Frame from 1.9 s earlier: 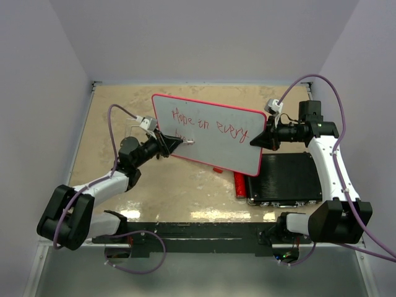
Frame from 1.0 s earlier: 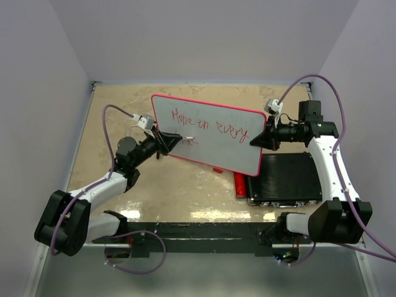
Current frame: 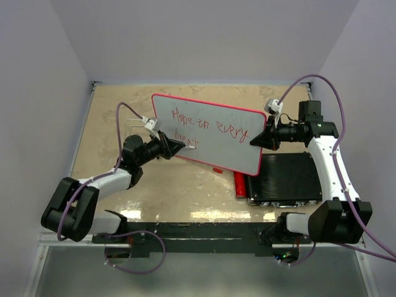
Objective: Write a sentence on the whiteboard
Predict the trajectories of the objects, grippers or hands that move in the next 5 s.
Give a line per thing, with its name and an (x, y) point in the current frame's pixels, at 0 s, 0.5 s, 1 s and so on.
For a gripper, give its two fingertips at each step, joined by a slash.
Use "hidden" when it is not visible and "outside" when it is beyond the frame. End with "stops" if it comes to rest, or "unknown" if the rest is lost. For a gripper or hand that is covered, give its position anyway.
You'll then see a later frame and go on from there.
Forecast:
white marker with red tip: (183, 145) (186, 140) (187, 137) (187, 139) (186, 144) (187, 146) (187, 143) (187, 143) (191, 144) (194, 148) (187, 138)
robot's left gripper: (183, 143)/(184, 144) (185, 138)/(186, 139) (186, 135)/(187, 136) (186, 137)/(187, 138) (186, 141)/(187, 142) (187, 143)/(188, 144) (187, 141)/(188, 142) (187, 140)/(188, 141) (190, 141)/(191, 141) (193, 145)/(194, 146) (187, 136)/(188, 137)

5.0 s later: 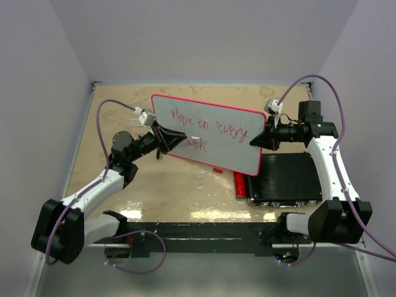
white marker with red tip: (187, 137) (178, 143) (177, 145) (185, 154) (194, 159) (195, 162) (194, 163) (200, 166) (198, 157) (201, 151) (204, 148)
robot's left gripper: (185, 135)/(186, 136) (176, 140)/(177, 141) (175, 141)/(176, 142) (185, 153)/(186, 154) (192, 156)/(193, 157) (193, 158)/(194, 159) (191, 159)/(192, 160) (198, 165)/(199, 165) (196, 154)/(197, 155) (200, 148)/(201, 149) (201, 146)/(202, 147)

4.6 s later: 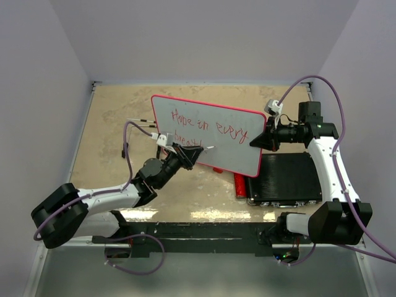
white marker with red tip: (202, 149) (205, 148) (207, 147) (208, 147) (208, 147) (208, 149) (207, 151) (206, 149) (210, 151) (214, 151) (217, 151)
robot's left gripper: (201, 147)/(202, 147) (201, 145)/(202, 146) (205, 144)/(206, 144) (206, 142)/(208, 143) (205, 141)/(206, 142) (207, 146)/(208, 146) (206, 150)/(208, 151) (203, 143)/(204, 143) (210, 151)/(211, 152) (212, 148)/(213, 149) (215, 147)/(216, 148)

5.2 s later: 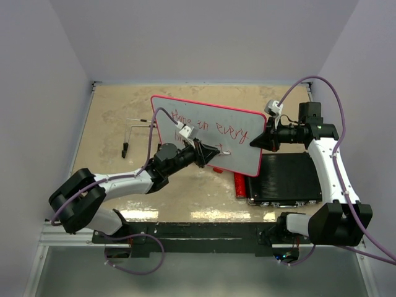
white marker with red tip: (218, 152) (215, 152) (214, 151) (213, 151) (211, 155) (216, 154) (219, 152) (220, 153) (221, 155) (225, 153) (228, 151)
robot's left gripper: (217, 149)/(218, 149) (214, 150)/(215, 151) (214, 148)/(215, 148) (213, 146)/(214, 147) (208, 154)/(209, 155) (217, 152)/(218, 153) (218, 150)/(220, 151) (220, 149)/(221, 150) (220, 152)/(221, 153) (223, 151)/(224, 152) (227, 147)/(229, 148)

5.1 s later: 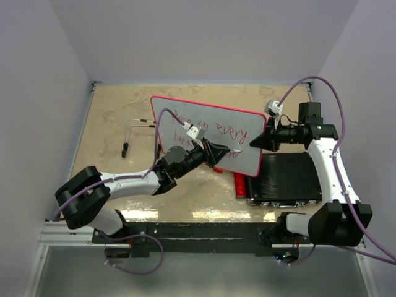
white marker with red tip: (229, 150) (224, 156) (220, 158) (215, 157) (217, 165) (221, 163) stops
robot's left gripper: (227, 147)/(229, 148) (223, 154)/(225, 155) (218, 163)/(220, 164) (215, 154)/(216, 155) (216, 162)/(218, 163) (221, 160)/(223, 161) (223, 159)/(224, 160) (224, 159)/(225, 160) (223, 159)/(224, 160) (221, 161)/(222, 161) (222, 157)/(223, 158)

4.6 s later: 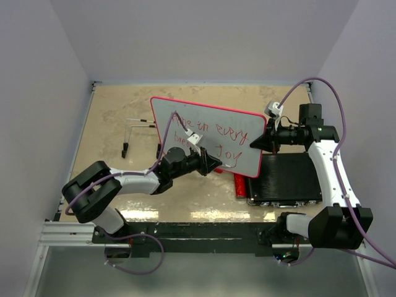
red-framed whiteboard: (210, 135) (210, 135) (210, 135) (209, 136) (210, 130) (201, 122) (174, 116) (157, 114) (153, 113) (150, 113) (150, 115)
white marker with red tip: (220, 163) (223, 160) (226, 157) (199, 141) (170, 121) (150, 117) (139, 120) (137, 122) (140, 124) (143, 126) (144, 127)
robot's left gripper: (220, 160)/(221, 161) (224, 155)/(225, 156) (225, 154)/(226, 155) (193, 141)/(194, 142) (165, 109)/(167, 110) (151, 113)/(153, 115) (136, 116)/(138, 117) (136, 117)/(138, 118) (143, 119)/(145, 120) (142, 122)/(144, 123) (143, 124)/(145, 125)
robot's right gripper: (251, 144)/(251, 143) (251, 144)/(251, 143) (251, 145)/(251, 144) (250, 143)/(251, 142) (253, 132)/(253, 131) (244, 122)/(245, 121) (212, 107)/(212, 106) (186, 99)/(186, 98) (183, 97)/(183, 97) (183, 104)/(183, 104) (185, 111)/(186, 111)

